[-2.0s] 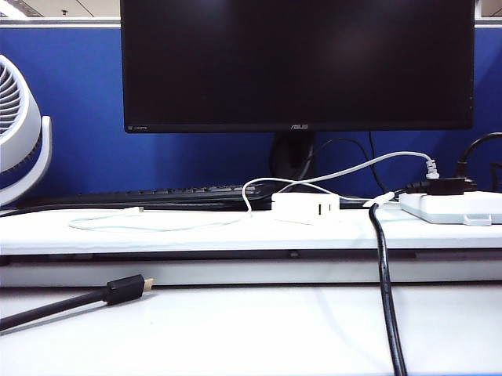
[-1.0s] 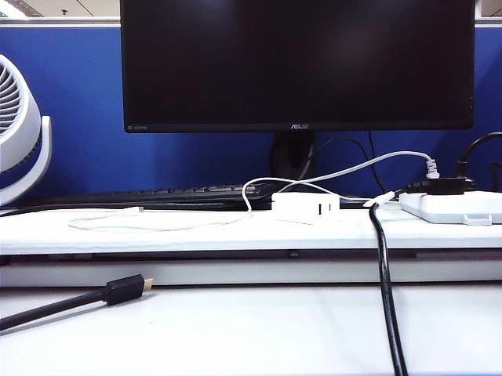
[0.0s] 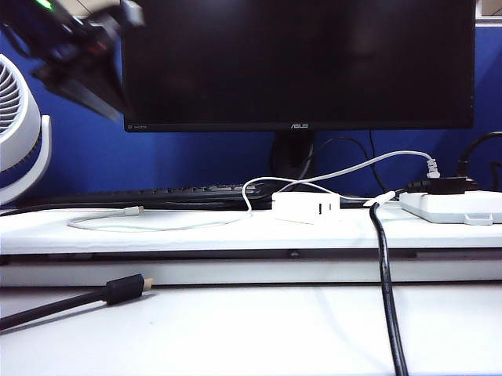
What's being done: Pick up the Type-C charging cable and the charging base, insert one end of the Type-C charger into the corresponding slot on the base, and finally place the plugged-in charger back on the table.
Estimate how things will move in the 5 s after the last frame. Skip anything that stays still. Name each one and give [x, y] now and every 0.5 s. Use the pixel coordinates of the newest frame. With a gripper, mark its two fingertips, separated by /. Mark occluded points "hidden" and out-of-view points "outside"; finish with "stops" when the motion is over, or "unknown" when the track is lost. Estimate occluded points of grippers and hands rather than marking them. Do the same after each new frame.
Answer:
white Type-C charging cable: [210, 222] [210, 222] [210, 222] [210, 222] [210, 222] [210, 222] [210, 222] [210, 222] [210, 222] [211, 222] [200, 208]
robot's left gripper: [123, 124]/[135, 121] [125, 196]/[139, 208] [127, 206]/[140, 219] [97, 174]/[117, 163] [117, 199]/[133, 194] [126, 222]/[139, 222] [127, 220]/[139, 223] [131, 221]/[141, 224] [133, 223]/[136, 224] [134, 222]/[135, 223] [144, 163]/[145, 162]
robot's right gripper: outside outside outside outside outside outside outside outside outside outside [357, 51]/[360, 52]

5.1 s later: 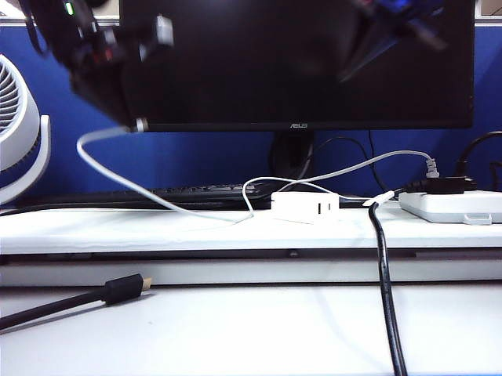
white Type-C charging cable: [196, 204] [188, 184] [185, 180] [185, 180] [185, 180] [184, 181] [184, 181] [184, 181] [184, 181] [184, 181] [187, 178]
white charging base: [305, 208] [305, 208] [305, 208] [305, 208] [300, 208] [292, 208] [292, 208] [292, 208] [292, 208] [293, 208] [280, 152]
robot's left gripper: [138, 135]/[139, 134] [136, 64]/[137, 63] [135, 54]/[135, 53] [135, 54]/[136, 53] [134, 55]/[134, 53] [133, 55]/[134, 54] [133, 55]/[133, 54] [133, 55]/[133, 54] [131, 55]/[132, 54] [131, 55]/[132, 54] [138, 49]/[138, 47]
robot's right gripper: [339, 82]/[342, 83] [309, 145]/[341, 155] [293, 178]/[327, 187] [280, 181]/[318, 188] [272, 216]/[310, 218] [267, 203]/[309, 207] [263, 182]/[310, 189] [262, 206]/[310, 211] [260, 223]/[308, 227] [269, 227]/[301, 230] [249, 167]/[281, 179]

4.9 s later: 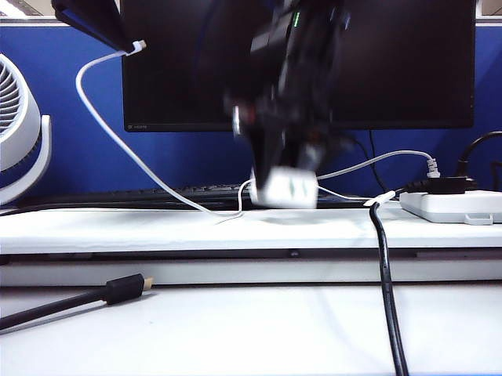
white Type-C charging cable: [184, 180] [203, 170] [276, 133] [279, 124] [284, 116] [292, 105] [297, 99] stops
white charging base: [284, 187] [269, 36] hidden hidden hidden hidden hidden hidden hidden hidden hidden
robot's left gripper: [133, 54]/[134, 52] [157, 22]/[157, 20] outside outside outside stops
robot's right gripper: [259, 204]/[291, 212] [248, 7]/[275, 34] outside outside stops

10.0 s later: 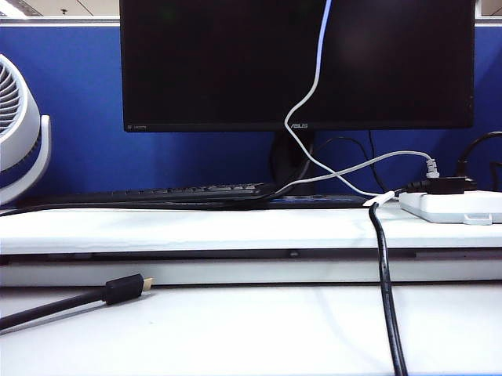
white Type-C charging cable: [300, 103] [301, 103] [297, 106] [310, 118] [330, 137] [349, 165] [334, 190] [336, 197] [336, 196] [334, 191] [334, 191]
white charging base: hidden hidden hidden hidden hidden [277, 37] [239, 156] [248, 201] [247, 202] [247, 207] [247, 207]
robot's right gripper: outside outside outside outside outside [257, 27]/[280, 52] [209, 180]/[240, 193] [221, 213]/[254, 221] [218, 212]/[257, 222] [248, 133]/[271, 138] outside

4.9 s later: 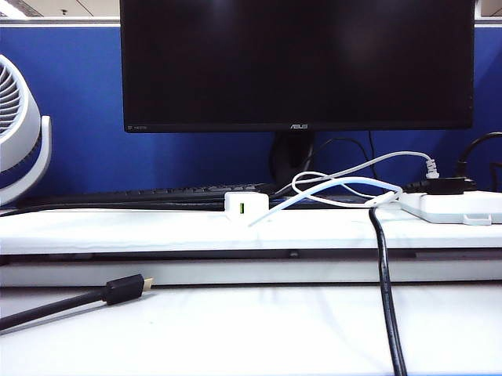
robot's left gripper: outside outside outside outside [23, 147]/[23, 147] [2, 232]/[2, 232] outside/[0, 240] outside outside outside outside

